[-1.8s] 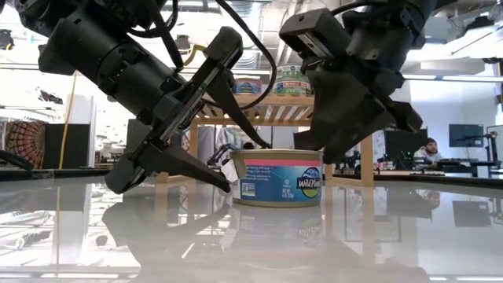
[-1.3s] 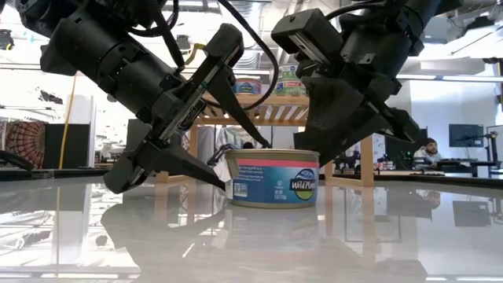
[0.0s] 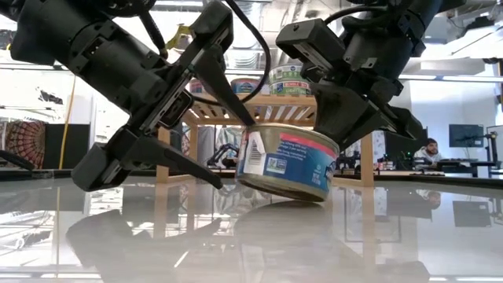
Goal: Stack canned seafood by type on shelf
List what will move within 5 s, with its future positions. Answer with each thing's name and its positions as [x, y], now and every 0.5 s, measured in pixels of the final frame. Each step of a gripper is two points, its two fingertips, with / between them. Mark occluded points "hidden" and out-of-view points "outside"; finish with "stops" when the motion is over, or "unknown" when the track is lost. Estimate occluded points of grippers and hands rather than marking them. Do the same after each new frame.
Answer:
blue and pink seafood can: [287, 162] [296, 151] [314, 151] [329, 156] [314, 157] [270, 167] [254, 178] stops
robot's left gripper: [222, 181]/[257, 134] [271, 180]/[295, 124] [296, 168]/[315, 111] [298, 162]/[317, 110] [299, 153]/[318, 101] [194, 137]/[220, 102] [128, 100]/[147, 76] [108, 87]/[118, 62] [120, 81]/[136, 52] [165, 104]/[198, 74] [208, 109]/[243, 77]
robot's right gripper: [323, 174]/[324, 175] [327, 178]/[328, 179] [335, 182]/[337, 182] [335, 179]/[337, 180] [327, 120]/[329, 121] [293, 81]/[295, 82] [321, 103]/[323, 105] outside [474, 81]/[475, 82] [411, 66]/[411, 67] [418, 89]/[418, 91]

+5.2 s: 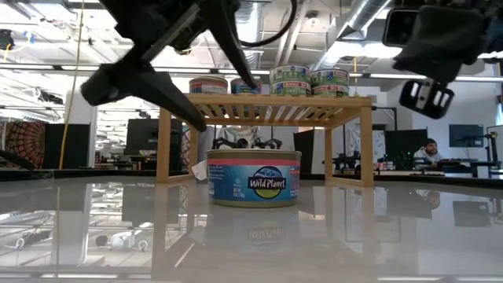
blue and pink seafood can: [254, 178] [254, 178] [254, 178] [254, 178] [253, 178] [251, 178] [253, 175] [259, 168] [266, 160] stops
robot's left gripper: [207, 123]/[251, 86] [205, 129]/[261, 82] [164, 135]/[218, 84] [164, 136]/[217, 84] [172, 138]/[223, 90] [175, 136]/[226, 86] [174, 137]/[225, 88] [192, 131]/[247, 72] [203, 121]/[257, 55] [233, 175]/[278, 101] [236, 180]/[273, 123]
robot's right gripper: [400, 69]/[399, 72] [363, 101]/[364, 113] [306, 121]/[313, 143] [297, 148]/[306, 166] [291, 151]/[299, 168] [286, 156]/[295, 173] [284, 158]/[293, 174] [289, 167]/[290, 170] [288, 167]/[290, 170] [282, 161]/[284, 164] [283, 162]/[284, 164]

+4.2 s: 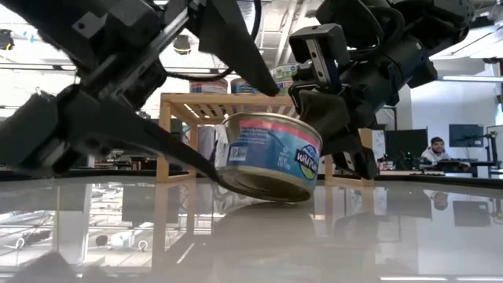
blue and pink seafood can: [269, 157] [268, 158] [267, 158] [260, 146] [227, 88] [194, 29] [194, 35] [210, 61] [213, 66] stops
robot's left gripper: [217, 159]/[271, 84] [237, 178]/[279, 109] [237, 176]/[266, 134] [233, 177]/[260, 140] [218, 132]/[244, 99] [181, 34]/[197, 15] [178, 51]/[190, 38] [197, 76]/[211, 61] [200, 76]/[216, 59] [198, 78]/[214, 61] [197, 79]/[215, 60]
robot's right gripper: [283, 162]/[285, 164] [283, 162]/[284, 164] [283, 162]/[285, 165] [304, 160]/[308, 173] [379, 190]/[383, 198] [384, 168]/[390, 177] [342, 171]/[355, 184] [329, 162]/[343, 177] stops

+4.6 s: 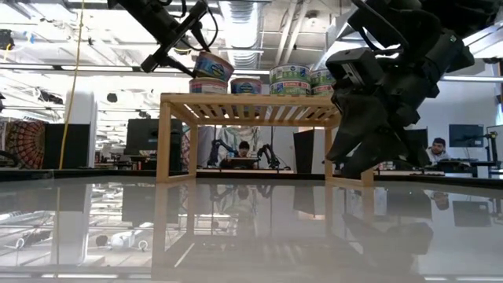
robot's left gripper: [198, 78]/[214, 61] [197, 79]/[215, 60] [197, 79]/[215, 60] [195, 81]/[214, 62] [191, 81]/[210, 61] [188, 79]/[207, 60] [176, 58]/[191, 38] [166, 67]/[172, 48] [172, 85]/[159, 60] [140, 91]/[118, 70] [143, 64]/[118, 44]
robot's right gripper: [332, 161]/[345, 176] [332, 161]/[345, 176] [332, 161]/[345, 176] [332, 161]/[345, 176] [332, 161]/[345, 176] [332, 161]/[345, 176] [334, 162]/[347, 177] [359, 175]/[364, 186] [406, 197]/[406, 201] [420, 182]/[416, 186] [380, 137]/[379, 144]

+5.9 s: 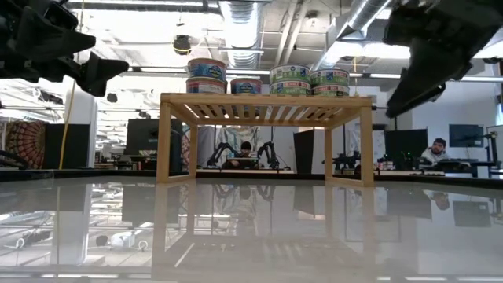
robot's right gripper: [389, 113]/[387, 120] [415, 109]/[409, 117] [405, 99]/[400, 106] [408, 79]/[399, 88] [399, 72]/[392, 81] [398, 82]/[390, 89] [390, 93]/[383, 99] [387, 92]/[381, 97] [391, 121]/[385, 122] [393, 134]/[387, 136] [393, 134]/[387, 137]

